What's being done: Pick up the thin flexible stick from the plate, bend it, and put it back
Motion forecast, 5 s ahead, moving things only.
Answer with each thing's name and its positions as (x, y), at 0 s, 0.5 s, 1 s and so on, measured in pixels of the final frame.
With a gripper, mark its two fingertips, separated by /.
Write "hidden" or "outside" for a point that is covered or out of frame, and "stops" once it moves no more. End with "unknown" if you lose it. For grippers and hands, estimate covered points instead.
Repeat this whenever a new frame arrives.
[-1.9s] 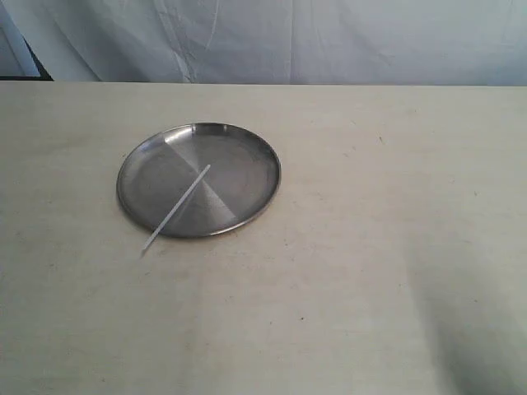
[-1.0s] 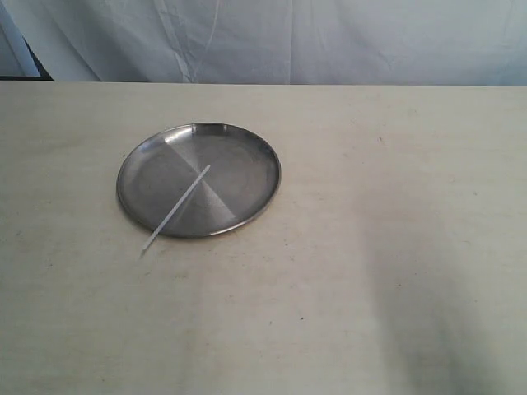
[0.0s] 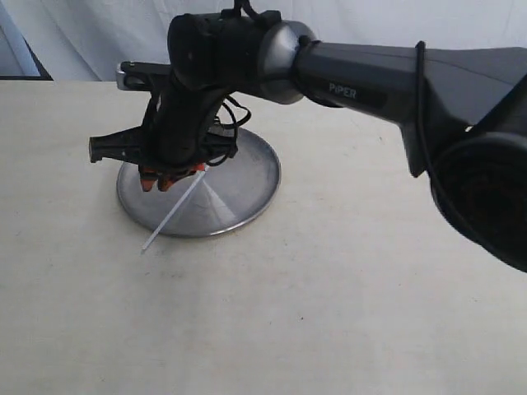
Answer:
thin translucent glow stick: (176, 208) (176, 208) (176, 208) (184, 205) (208, 124) (296, 187) (384, 249) (346, 220) (310, 202) (282, 181) (282, 186)
robot's left gripper: outside outside outside outside outside outside (76, 92)/(82, 87) (249, 110)/(248, 97) (297, 140)/(325, 132) (309, 127)/(331, 109) (335, 112)/(336, 112)
robot's right gripper: (146, 186)/(165, 184) (153, 215)/(185, 214) (155, 220)/(181, 220) (188, 224)/(191, 224) (216, 133)/(219, 132) (321, 159)/(325, 157) (380, 280)/(385, 279) (335, 241)/(339, 241) (302, 237)/(306, 237) (277, 220)/(281, 219) (276, 233)/(280, 232)

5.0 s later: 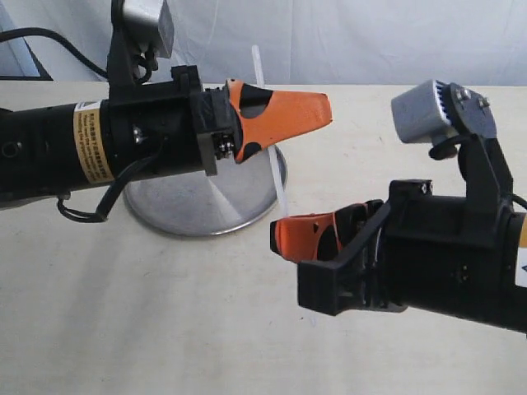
thin translucent glow stick: (282, 186) (284, 180) (297, 188) (305, 175) (319, 178) (334, 187) (349, 196) (348, 190) (350, 191) (358, 194) (369, 205)
robot's left gripper: (335, 112)/(336, 112) (349, 101)/(349, 100) (345, 122)/(346, 121) (357, 94)/(357, 93) (364, 139)/(365, 138) (375, 104)/(375, 104) (359, 168)/(360, 168) (373, 130)/(374, 130) (370, 123)/(382, 113) (367, 74)/(368, 74) (372, 83)/(373, 83)
robot's right gripper: (276, 233)/(280, 232) (251, 240)/(300, 222) (259, 241)/(264, 239) (279, 220)/(281, 219) (293, 230)/(295, 229) (280, 247)/(328, 229) (323, 245)/(325, 244) (323, 249)/(325, 249) (324, 262)/(325, 261) (330, 279)/(331, 278) (342, 276)/(344, 275)

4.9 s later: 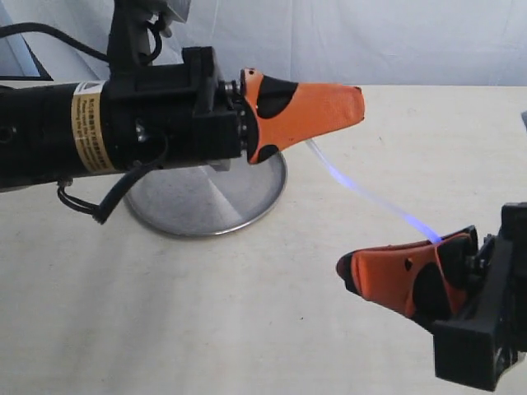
thin translucent glow stick: (375, 198) (344, 231) (343, 218) (346, 204) (353, 183) (332, 153) (248, 154) (219, 169) (218, 164) (219, 160) (219, 160)
robot's left gripper: (369, 105)/(369, 106) (362, 140)/(363, 141) (375, 72)/(376, 72) (364, 144)/(365, 145) (378, 105)/(380, 106) (246, 30)/(255, 25) (191, 106)/(191, 107) outside outside outside outside
robot's right gripper: (347, 270)/(349, 269) (314, 310)/(315, 308) (323, 287)/(325, 285) (326, 283)/(328, 282) (340, 262)/(342, 261) (325, 211)/(327, 210) (237, 176)/(238, 175) (216, 183)/(228, 174) (257, 105)/(258, 104) (352, 78)/(353, 78) (387, 72)/(388, 72)

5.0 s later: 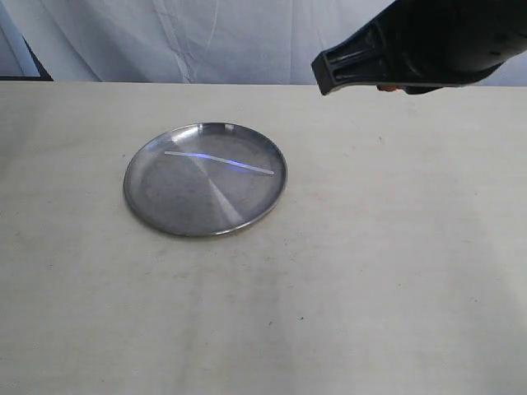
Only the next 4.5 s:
robot's right gripper: (387, 72)/(388, 72) (472, 108)/(473, 108) outside outside stops

